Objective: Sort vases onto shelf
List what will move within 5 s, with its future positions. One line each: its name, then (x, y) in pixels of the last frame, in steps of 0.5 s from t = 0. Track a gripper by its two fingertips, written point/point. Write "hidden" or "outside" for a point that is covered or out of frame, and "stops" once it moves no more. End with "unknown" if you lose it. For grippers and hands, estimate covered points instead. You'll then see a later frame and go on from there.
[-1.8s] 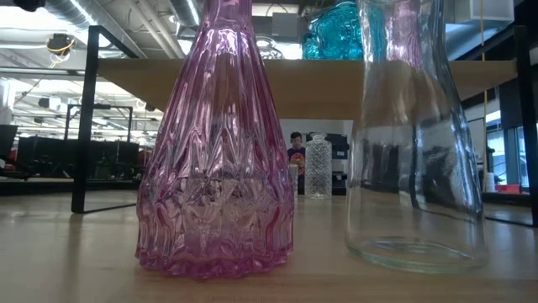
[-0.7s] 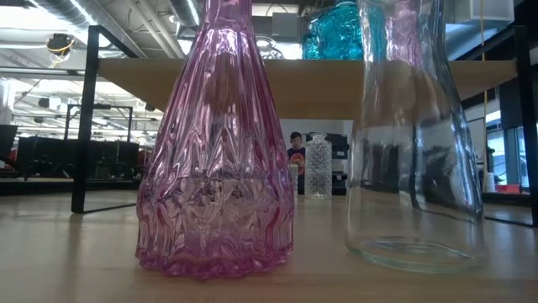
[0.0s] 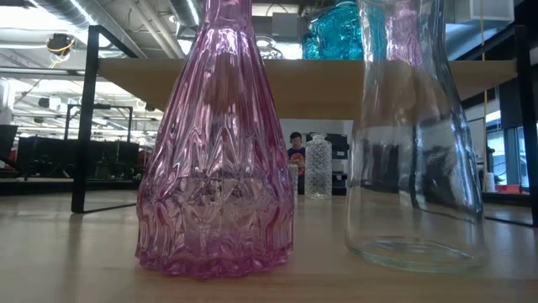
teal textured glass vase: (343, 30) (343, 30) (342, 31) (295, 6) (303, 1) (314, 1) hidden hidden hidden hidden hidden

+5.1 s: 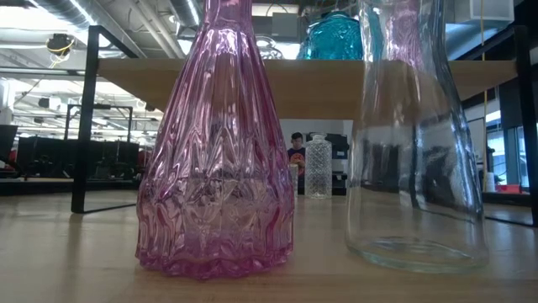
teal textured glass vase: hidden (366, 12) (355, 19) (349, 24) (347, 25) (346, 25) (346, 25) (349, 25) (346, 25) stops

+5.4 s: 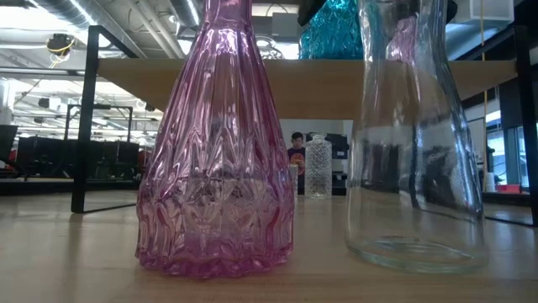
pink ribbed glass vase: (217, 147) (217, 147) (217, 147) (217, 147) (217, 147) (217, 147) (218, 147) (221, 148) (246, 153) (258, 153) (269, 152)
left gripper: outside outside outside outside outside outside outside outside (229, 0)/(280, 0) (240, 3)/(290, 2) (249, 5)/(298, 3)

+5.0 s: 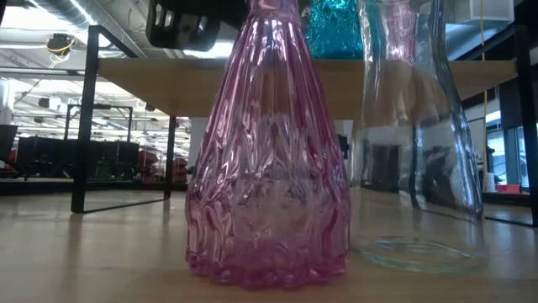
pink ribbed glass vase: (269, 152) (187, 121) hidden hidden hidden hidden hidden hidden hidden hidden hidden

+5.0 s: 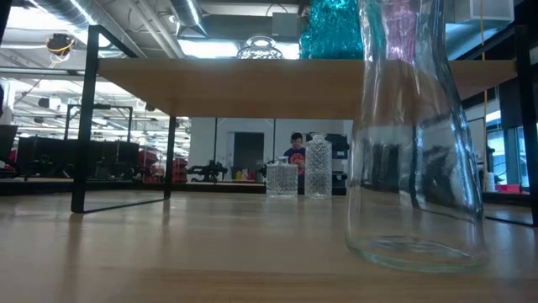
pink ribbed glass vase: hidden hidden hidden hidden hidden hidden hidden hidden (450, 3) (463, 8) (466, 15)

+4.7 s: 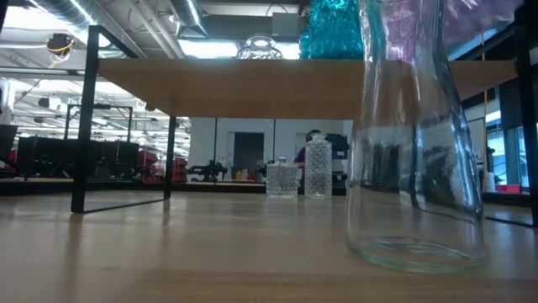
pink ribbed glass vase: (469, 10) (464, 19) (464, 19) (456, 20) (449, 21) (448, 21) (448, 21) (448, 21) (448, 21) (448, 21) (441, 21)
right gripper: outside outside outside outside outside outside outside outside outside (488, 13)/(498, 17) (476, 10)/(485, 15)

